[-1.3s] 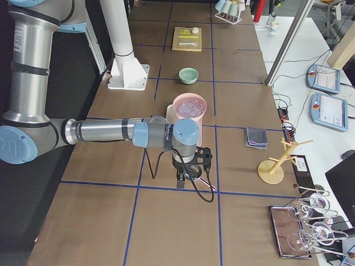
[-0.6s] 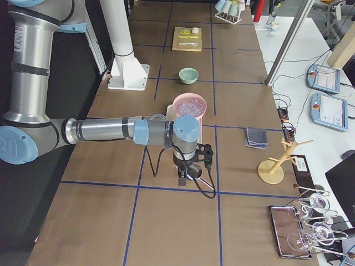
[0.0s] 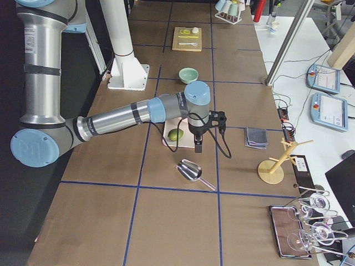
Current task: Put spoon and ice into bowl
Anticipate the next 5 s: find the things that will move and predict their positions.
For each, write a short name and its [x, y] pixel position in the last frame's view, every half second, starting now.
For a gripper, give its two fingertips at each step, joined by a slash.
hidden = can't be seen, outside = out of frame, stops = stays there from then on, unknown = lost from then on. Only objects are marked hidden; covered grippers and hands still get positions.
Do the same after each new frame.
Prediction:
robot's left gripper: outside outside outside [203, 1]/[201, 5] [198, 17]/[198, 21] [191, 32]/[191, 37] [187, 39]/[187, 44] [187, 42]/[187, 47] [187, 44]/[187, 45] [188, 43]/[188, 45] [194, 47]/[194, 48]
robot's right gripper: [198, 134]/[198, 152] [203, 114]/[202, 129] [201, 108]/[202, 122] [195, 122]/[199, 137] [193, 126]/[198, 141] stops

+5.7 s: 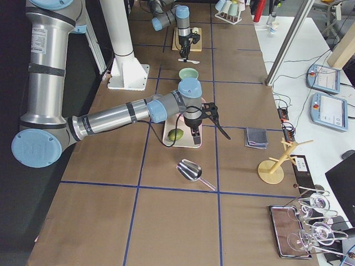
white spoon: [189, 61] [188, 66] [186, 71] [185, 73] [184, 73] [184, 72] [184, 72] [184, 72] [184, 72] hidden hidden
robot's left gripper: [189, 61]/[188, 62] [189, 66]/[187, 68] [187, 68]/[185, 70] [189, 63]/[182, 69] [197, 44]/[191, 50] [204, 16]/[200, 22] outside outside stops
robot's right gripper: [193, 128]/[197, 143] [193, 128]/[196, 143] [193, 129]/[196, 144] [193, 129]/[197, 144] [196, 125]/[200, 140] [197, 124]/[200, 140] [197, 124]/[200, 140] [197, 124]/[200, 139] [201, 112]/[203, 127] [201, 96]/[200, 109] [194, 95]/[192, 106]

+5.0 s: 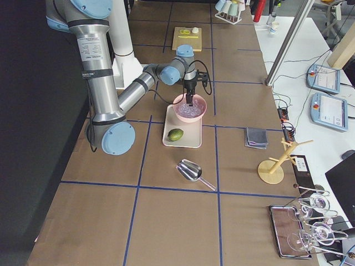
clear ice cube: [187, 112] [187, 112] [187, 112] [188, 110] [188, 99] [188, 89] [188, 79] stops
robot's right gripper: [194, 95]/[191, 106] [189, 99]/[186, 108] [189, 105]/[187, 112] [189, 108]/[188, 113] [189, 108]/[188, 111] [190, 97]/[190, 100] [189, 78]/[188, 80] [189, 72]/[188, 74] [190, 73]/[189, 75] [191, 75]/[188, 78] [195, 66]/[190, 74]

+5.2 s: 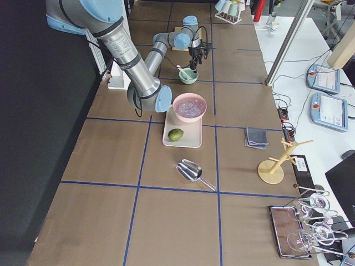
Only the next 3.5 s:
robot's right gripper: [199, 65]/[194, 73] [219, 80]/[217, 90] [224, 111]/[227, 124] [206, 149]/[211, 167] [183, 171]/[185, 191] [180, 173]/[180, 193] stops

